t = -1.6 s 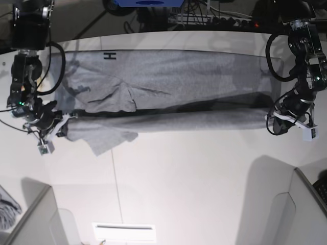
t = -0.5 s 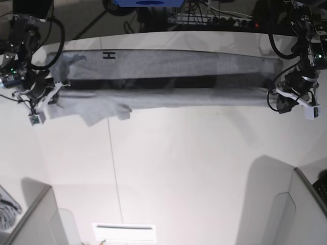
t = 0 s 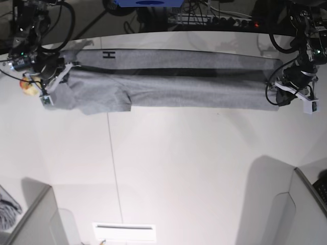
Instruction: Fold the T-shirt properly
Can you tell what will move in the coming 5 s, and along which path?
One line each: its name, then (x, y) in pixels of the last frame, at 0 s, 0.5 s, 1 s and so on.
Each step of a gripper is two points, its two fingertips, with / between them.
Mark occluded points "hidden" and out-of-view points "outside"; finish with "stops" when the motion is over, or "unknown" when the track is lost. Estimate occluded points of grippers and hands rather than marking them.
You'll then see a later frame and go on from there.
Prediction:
robot's left gripper: (280, 104)/(279, 104) (280, 98)/(278, 98) (280, 91)/(279, 92) (290, 90)/(271, 94) (302, 88)/(285, 96) (302, 88)/(285, 95) (302, 88)/(285, 96) (302, 88)/(285, 96) (302, 88)/(285, 96) (302, 87)/(285, 95) (294, 90)/(288, 93)
robot's right gripper: (65, 84)/(64, 84) (59, 82)/(58, 82) (69, 79)/(68, 79) (70, 81)/(59, 83) (72, 97)/(61, 99) (86, 91)/(75, 93) (82, 88)/(81, 89) (77, 87)/(77, 87) (77, 76)/(76, 76) (78, 69)/(78, 69) (79, 66)/(75, 67)

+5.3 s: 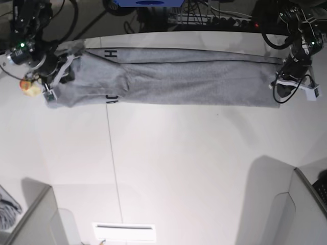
grey T-shirt with black lettering: (162, 78) (163, 79) (171, 109) (174, 121) (174, 121) (174, 121) (174, 121) (175, 121) (191, 118) (185, 118) (169, 119)
robot's left gripper: (278, 97)/(277, 97) (272, 91)/(272, 91) (279, 116)/(279, 117) (293, 134)/(293, 134) (308, 113)/(308, 114) (303, 103)/(290, 117) (285, 107)/(277, 116) (282, 106)/(281, 107) (298, 106)/(297, 107) (271, 119)/(269, 119) (216, 120)/(214, 119)
robot's right gripper: (71, 85)/(69, 86) (72, 92)/(71, 92) (79, 128)/(79, 128) (76, 148)/(76, 148) (91, 128)/(91, 129) (95, 126)/(95, 126) (96, 124)/(95, 124) (95, 124)/(95, 124) (107, 114)/(107, 114) stops

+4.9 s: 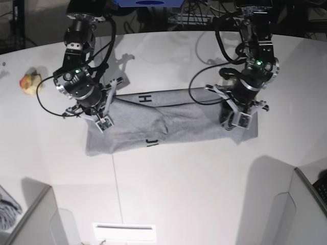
grey T-shirt with black lettering: (170, 119) (167, 119) (164, 119) stops
robot's left gripper: (222, 121)/(220, 120) (197, 116)/(195, 115) (195, 116)/(193, 115) (195, 114)/(193, 113) (191, 117)/(189, 116) (191, 116)/(189, 116) (199, 114)/(182, 106) (165, 115)/(147, 104) (216, 114)/(216, 114) (222, 120)/(222, 120) (180, 140)/(180, 140)

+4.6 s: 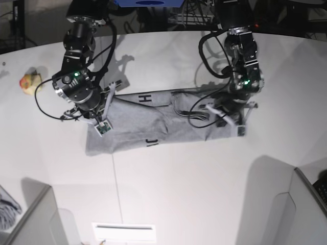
grey T-shirt with black lettering: (163, 119) (163, 119) (163, 119) (163, 118) (163, 118) (163, 118) (164, 118) (169, 118) (175, 118) (183, 119) (195, 119)
robot's left gripper: (214, 126)/(214, 126) (182, 144)/(181, 144) (262, 101)/(262, 101) (295, 80)/(295, 80) (295, 81)/(295, 81) (296, 84)/(296, 84) (276, 95)/(276, 95) (249, 114)/(249, 114) (245, 116)/(245, 116) (249, 111)/(249, 111) (250, 111)/(250, 111)
robot's right gripper: (104, 118)/(104, 118) (104, 117)/(104, 117) (106, 131)/(84, 137) (107, 133)/(91, 131) (99, 138)/(82, 135) (99, 140)/(84, 135) (116, 134)/(99, 131) (109, 129)/(108, 129) (120, 135)/(119, 135) (141, 156)/(140, 157) (188, 145)/(187, 146)

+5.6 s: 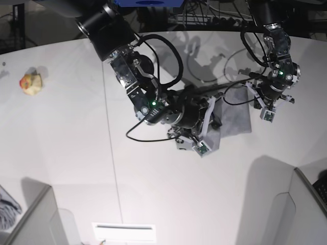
robot's left gripper: (255, 106)/(255, 106) (255, 105)/(255, 105) (257, 101)/(257, 101) (271, 90)/(270, 90) (292, 89)/(292, 89) (292, 87)/(291, 87) (293, 88)/(293, 88) (313, 79)/(313, 79) (314, 79)/(314, 79) (308, 81)/(308, 81) (284, 100)/(275, 100)
robot's right gripper: (218, 129)/(216, 130) (227, 127)/(226, 128) (233, 115)/(232, 116) (231, 119)/(219, 125) (238, 123)/(225, 128) (241, 104)/(229, 111) (263, 117)/(259, 120) (194, 139)/(193, 140) (244, 100)/(243, 100) (225, 122)/(224, 122) (157, 152)/(156, 152)

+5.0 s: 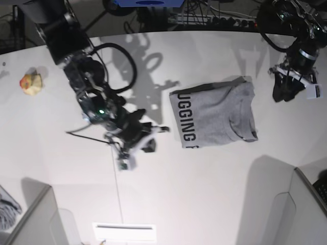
grey T-shirt with black lettering: (215, 114) (215, 114) (214, 113) (211, 112) (197, 105) (172, 104) (157, 106) (157, 106) (157, 108) (157, 110) (157, 111)
robot's left gripper: (284, 100)/(275, 100) (267, 109)/(250, 113) (252, 113)/(238, 120) (239, 110)/(236, 110) (219, 123)/(216, 120) (175, 130)/(173, 127) (157, 132)/(157, 128) (157, 134)/(156, 130) (158, 154)/(157, 140) (171, 185)/(164, 174) (206, 135)/(206, 135)
robot's right gripper: (157, 152)/(156, 152) (131, 139)/(130, 139) (131, 138)/(130, 138) (122, 132)/(121, 132) (95, 111)/(94, 110) (96, 90)/(95, 90) (98, 88)/(98, 88) (98, 89)/(98, 89) (98, 90)/(98, 90) (88, 94)/(87, 94) (83, 93)/(82, 93)

